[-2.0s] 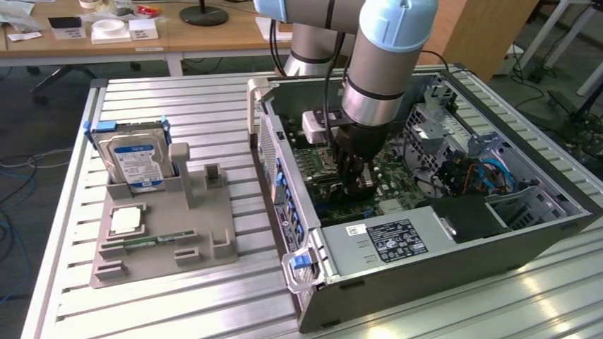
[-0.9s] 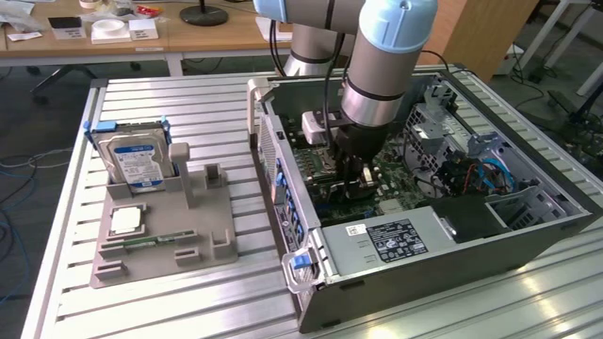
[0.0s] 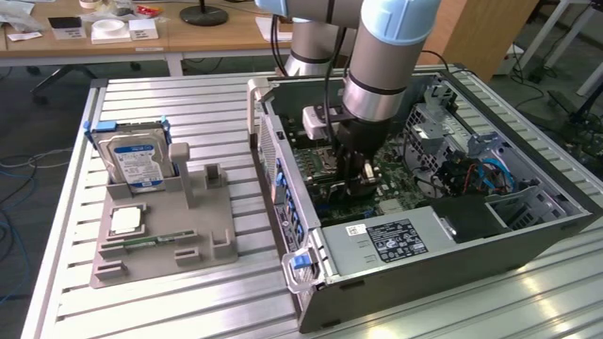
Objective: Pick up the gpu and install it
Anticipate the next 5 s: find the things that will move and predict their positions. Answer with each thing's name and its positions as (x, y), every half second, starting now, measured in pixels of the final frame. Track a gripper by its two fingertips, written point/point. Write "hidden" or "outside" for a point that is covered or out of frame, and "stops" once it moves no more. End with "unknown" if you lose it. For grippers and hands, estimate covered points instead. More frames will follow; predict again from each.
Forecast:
gripper: (340, 182)/(347, 198) (341, 178)/(348, 194) (342, 174)/(349, 190) (343, 169)/(351, 186) (344, 166)/(352, 183) (344, 166)/(352, 182) (344, 166)/(352, 182) (345, 167)/(351, 182) (346, 172)/(349, 178) stops

